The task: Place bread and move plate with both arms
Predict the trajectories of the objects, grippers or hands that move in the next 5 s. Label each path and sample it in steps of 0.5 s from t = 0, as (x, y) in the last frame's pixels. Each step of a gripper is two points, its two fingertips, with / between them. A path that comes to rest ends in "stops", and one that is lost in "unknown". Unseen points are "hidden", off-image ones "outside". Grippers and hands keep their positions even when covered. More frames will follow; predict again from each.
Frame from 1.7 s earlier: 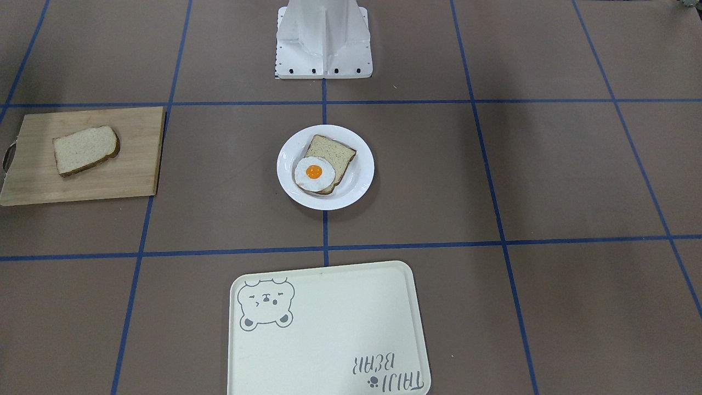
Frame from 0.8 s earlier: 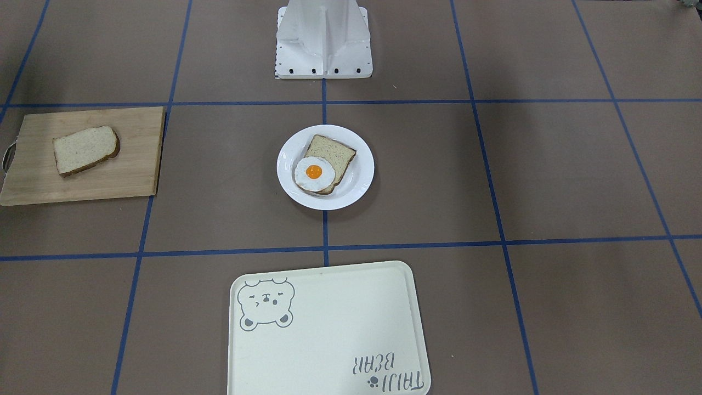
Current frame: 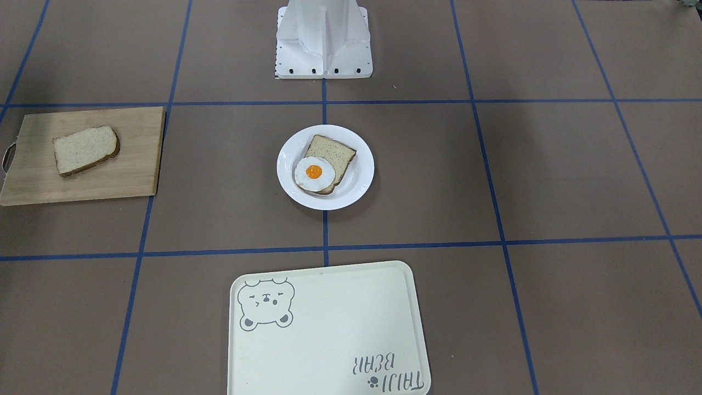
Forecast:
plain bread slice: (86, 150) (86, 150) (86, 150) (86, 150) (86, 150) (86, 150) (86, 150) (87, 150) (93, 152) (100, 154) (107, 156)
robot's right gripper: outside outside (55, 166)/(15, 173) (79, 164)/(44, 171) (74, 162)/(43, 167) (75, 161)/(49, 166) (79, 162)/(58, 166) (72, 164)/(66, 165) (68, 162)/(66, 163) (65, 156)/(63, 156) (72, 157)/(71, 158)

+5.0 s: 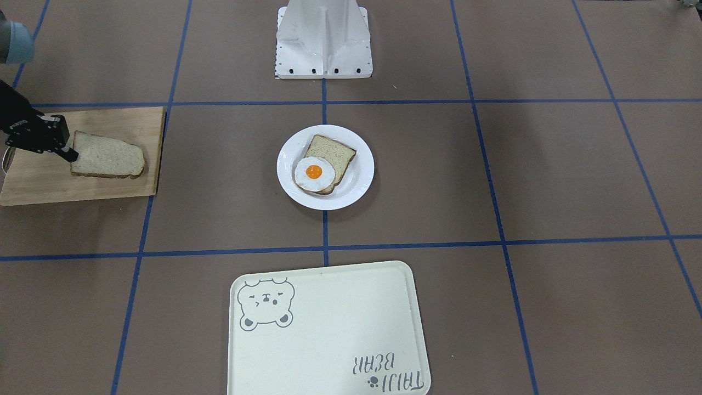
plain bread slice: (107, 156) (139, 166) (210, 178) (277, 186) (303, 169) (322, 157) stops
robot's left gripper: outside outside outside outside outside outside outside outside outside outside (693, 153)/(658, 135)
robot's right gripper: (75, 159)/(74, 159) (110, 168)/(109, 169) (172, 180)/(171, 180) (254, 181)/(253, 181) (293, 161)/(292, 161) (300, 148)/(299, 148) (302, 148)/(284, 147) (261, 165)/(221, 162) (165, 194)/(116, 195) (22, 187)/outside outside

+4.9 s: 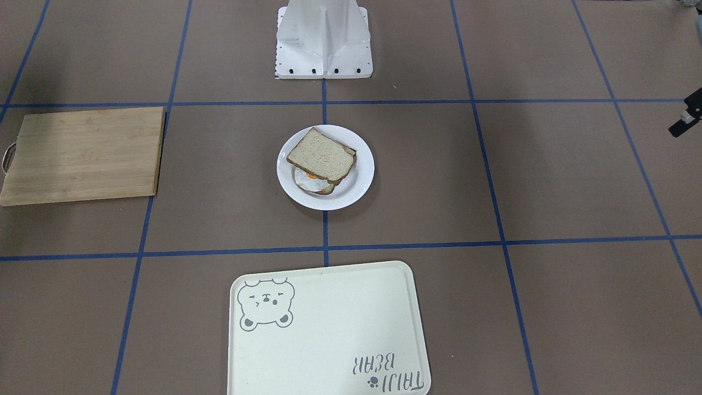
plain bread slice: (321, 156) (321, 156) (321, 156) (321, 156) (321, 156) (321, 156) (319, 155) (317, 155) (314, 155) (303, 154) (295, 169)
white plate with bread and egg: (326, 167) (326, 167) (326, 167) (326, 167) (326, 167) (326, 167) (324, 167) (322, 167) (319, 168) (310, 166) (303, 178)
robot's left gripper: outside/(674, 135) (619, 157)/(591, 141) (525, 167)/(500, 155) (486, 168)/(462, 157) (430, 171)/(409, 162) (385, 167)/(373, 161) (378, 164)/(366, 159) (365, 157)/(355, 153) (360, 157)/(354, 154) (351, 147)/(350, 146) (337, 152)/(337, 151)

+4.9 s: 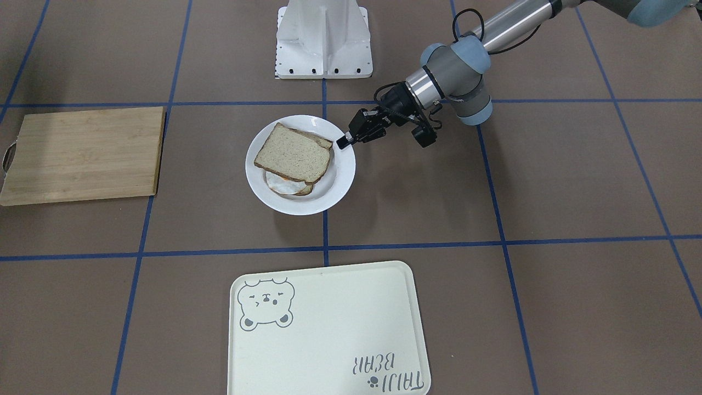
plain bread slice: (293, 154) (307, 238) (320, 323) (324, 346) (324, 350) stops
white plate with bread and egg: (301, 165) (315, 241) (329, 317) (332, 337) stops
robot's left gripper: (340, 147)/(339, 146) (338, 206)/(337, 206) (354, 282)/(353, 283) (357, 301)/(356, 302) (366, 272)/(351, 279) (405, 234)/(373, 235) (510, 220)/(464, 215) (660, 228)/(601, 219) outside outside outside

